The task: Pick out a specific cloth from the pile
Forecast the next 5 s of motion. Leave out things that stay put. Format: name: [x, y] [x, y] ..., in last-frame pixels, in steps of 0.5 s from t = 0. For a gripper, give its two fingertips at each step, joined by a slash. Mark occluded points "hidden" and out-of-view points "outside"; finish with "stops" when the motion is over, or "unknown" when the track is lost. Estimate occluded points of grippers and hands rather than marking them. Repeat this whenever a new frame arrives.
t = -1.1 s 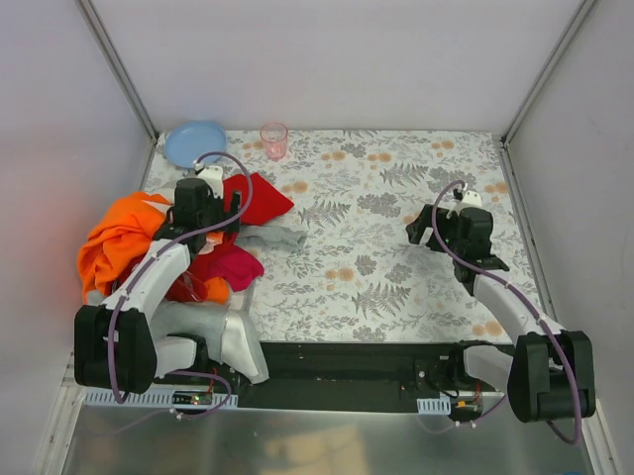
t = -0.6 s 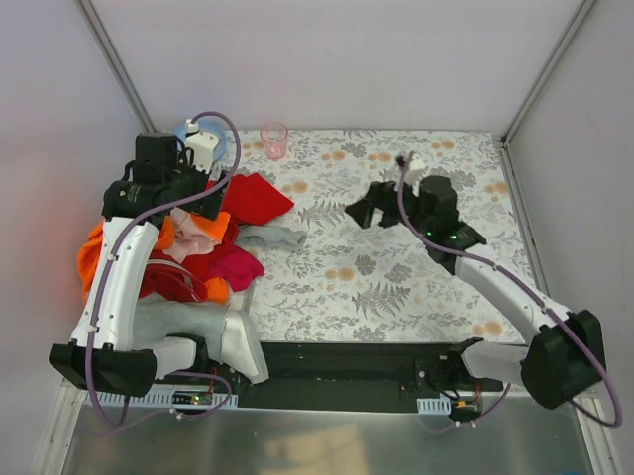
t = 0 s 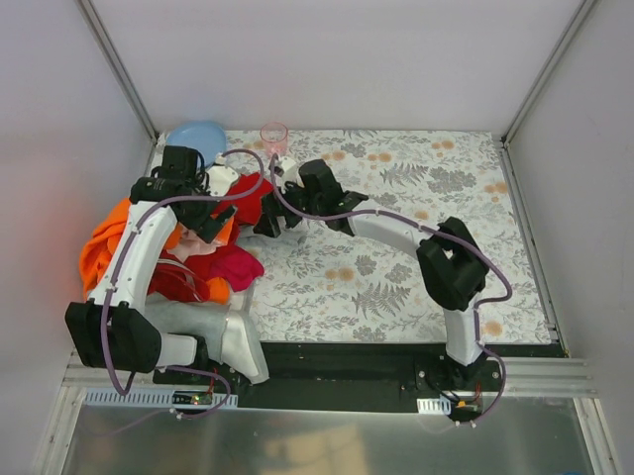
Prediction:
red cloth: [208, 237] [200, 238] [194, 240] [208, 222] [252, 171] [327, 154] [391, 141] [456, 128] [493, 134] [484, 156] [485, 156]
orange cloth: [135, 247] [131, 240] [125, 232] [125, 232] [126, 232] [132, 238] [136, 243] [138, 249] [140, 251] [140, 248] [140, 246]
pale pink cloth: [191, 236] [171, 222] [137, 201] [136, 204] [134, 213] [136, 213] [138, 215] [140, 219] [142, 219] [141, 217] [141, 214]
left gripper: [211, 240]/[196, 229] [172, 208]/[158, 202] [117, 182]/[101, 176] [117, 182]/[101, 176] [117, 182]/[101, 176] [118, 184]/[103, 178] [134, 193]/[117, 185] [164, 209]/[144, 197] [189, 219]/[166, 205] [201, 219]/[178, 205] [214, 218]/[190, 204]
right gripper: [255, 229]/[274, 237] [232, 231]/[251, 237] [213, 226]/[227, 232] [238, 180]/[245, 185] [295, 67]/[301, 77] [313, 49]/[319, 59] [372, 43]/[378, 52] [469, 45]/[475, 52] [511, 88]/[517, 95] [479, 142]/[491, 153] [478, 142]/[500, 157]

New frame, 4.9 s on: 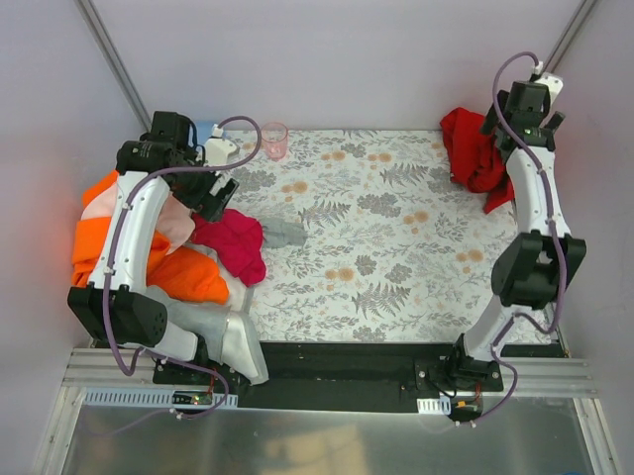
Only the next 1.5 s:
left gripper: [211, 221]/[187, 206] [228, 212]/[204, 201] [239, 238]/[215, 236] [239, 244]/[215, 242]
right gripper: [483, 130]/[505, 145] [455, 195]/[478, 206] [431, 250]/[450, 261] [432, 248]/[451, 260]

